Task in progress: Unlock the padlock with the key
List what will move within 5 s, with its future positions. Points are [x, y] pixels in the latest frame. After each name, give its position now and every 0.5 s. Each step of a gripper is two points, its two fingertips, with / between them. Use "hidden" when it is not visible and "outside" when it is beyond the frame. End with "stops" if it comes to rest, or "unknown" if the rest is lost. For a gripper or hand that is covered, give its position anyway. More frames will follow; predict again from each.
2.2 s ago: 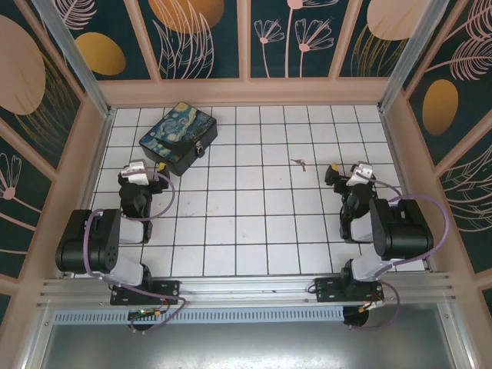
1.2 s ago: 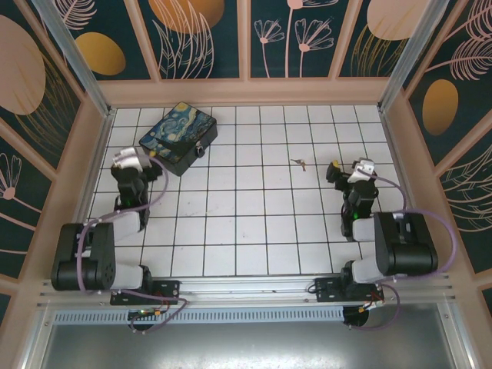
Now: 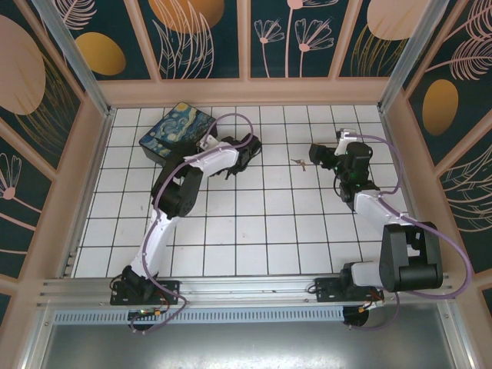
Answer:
Starry Night patterned box: [178, 138] [174, 136] [174, 136] [174, 136] [173, 136] [172, 136] [171, 135] [172, 135] [178, 139] [202, 156] [219, 165]
robot's left gripper: [201, 164]/[212, 152] [192, 159]/[200, 151] [194, 151]/[200, 145] [193, 153]/[199, 147] [192, 159]/[196, 154] [192, 155]/[193, 155] [194, 152]/[207, 144] [125, 105]/[138, 91] [149, 121]/[161, 112] [198, 124]/[211, 123] [181, 125]/[202, 120]
robot's right gripper: [315, 144]/[336, 146] [311, 143]/[333, 144] [306, 144]/[328, 144] [303, 144]/[325, 143] [300, 144]/[321, 144] [300, 144]/[321, 143] [295, 144]/[316, 142] [255, 157]/[274, 150] [233, 176]/[250, 166] [248, 166]/[267, 160] [246, 162]/[265, 161]

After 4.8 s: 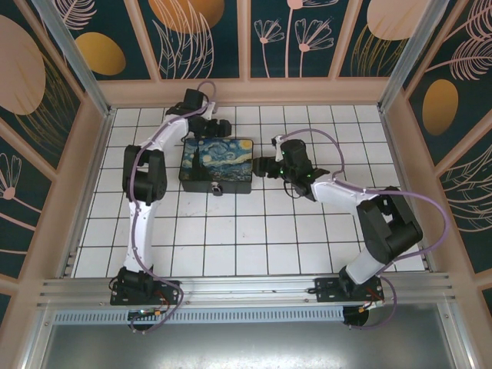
Starry Night patterned box: [216, 165] [223, 164] [230, 164] [235, 163] stops
bunch of small keys: hidden hidden hidden hidden [300, 163] [300, 163] [300, 163] [300, 163] [301, 164] [301, 168] [301, 178]
robot's left gripper: [210, 133]/[227, 132] [173, 148]/[193, 141] [196, 168]/[213, 162] [196, 158]/[215, 153] [188, 151]/[208, 148] [187, 150]/[207, 147] [186, 146]/[206, 143] [185, 144]/[206, 142] [184, 144]/[205, 142] [183, 143]/[204, 141] [215, 149]/[235, 151]
robot's right gripper: [256, 162]/[275, 160] [240, 161]/[257, 163] [248, 155]/[263, 159] [273, 147]/[288, 152] [301, 154]/[313, 156] [295, 152]/[306, 152] [295, 158]/[303, 157] [296, 160]/[301, 160] [297, 160]/[301, 160] [296, 162]/[297, 162] [300, 174]/[300, 174]

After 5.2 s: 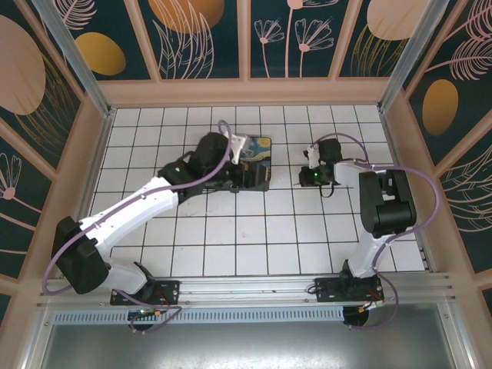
bunch of small keys: [301, 183] [300, 199] [298, 207] [296, 205] [292, 201] [286, 198] [281, 195] [278, 197] [275, 199] stops
robot's left gripper: [247, 166]/[264, 171] [251, 201]/[267, 202] [259, 206]/[272, 204] [262, 205]/[271, 207] [264, 192]/[270, 197] [271, 198]/[274, 203] [276, 201]/[278, 207] [271, 200]/[273, 203] stops
robot's right gripper: [301, 179]/[301, 179] [301, 200]/[301, 200] [298, 202]/[298, 202] [296, 200]/[296, 200] [294, 189]/[294, 189] [284, 190]/[284, 190] [280, 188]/[280, 188] [278, 190]/[278, 190] [274, 193]/[274, 192] stops

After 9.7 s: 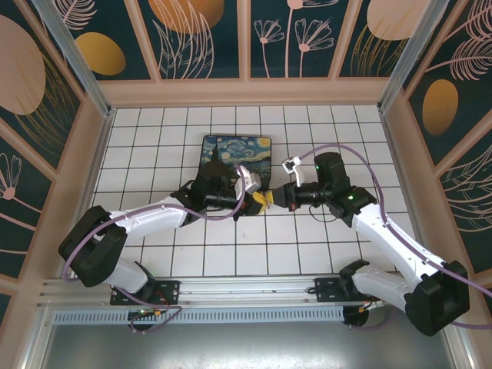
bunch of small keys: [268, 203] [268, 204] [267, 204] [267, 203] [266, 201] [266, 201] [265, 202] [265, 203] [264, 204] [263, 205] [267, 235]
robot's left gripper: [267, 203]/[268, 204] [267, 201]/[268, 205] [266, 201]/[268, 207] [266, 204]/[267, 211] [265, 205]/[267, 210] [266, 204]/[266, 207] [266, 205]/[266, 206] [265, 204]/[265, 205] [264, 204]/[265, 205] [263, 204]/[263, 205] [259, 197]/[259, 197]

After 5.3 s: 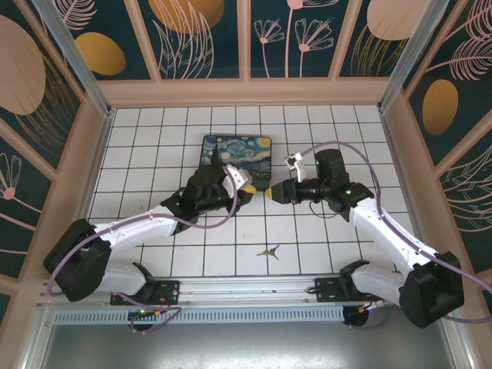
robot's left gripper: [254, 190]/[255, 190] [237, 198]/[245, 201] [225, 230]/[234, 231] [229, 235]/[238, 236] [226, 216]/[237, 217] [225, 219]/[236, 220] [224, 219]/[235, 220] [224, 219]/[235, 220] [224, 219]/[235, 221] [224, 220]/[235, 221] [222, 223]/[233, 224]
robot's right gripper: [267, 192]/[273, 190] [268, 237]/[277, 236] [263, 247]/[272, 243] [260, 247]/[269, 241] [260, 253]/[270, 247] [265, 258]/[276, 252] [267, 257]/[278, 251] [266, 256]/[278, 250] [267, 255]/[278, 250] [266, 254]/[278, 250] [254, 236]/[264, 230]

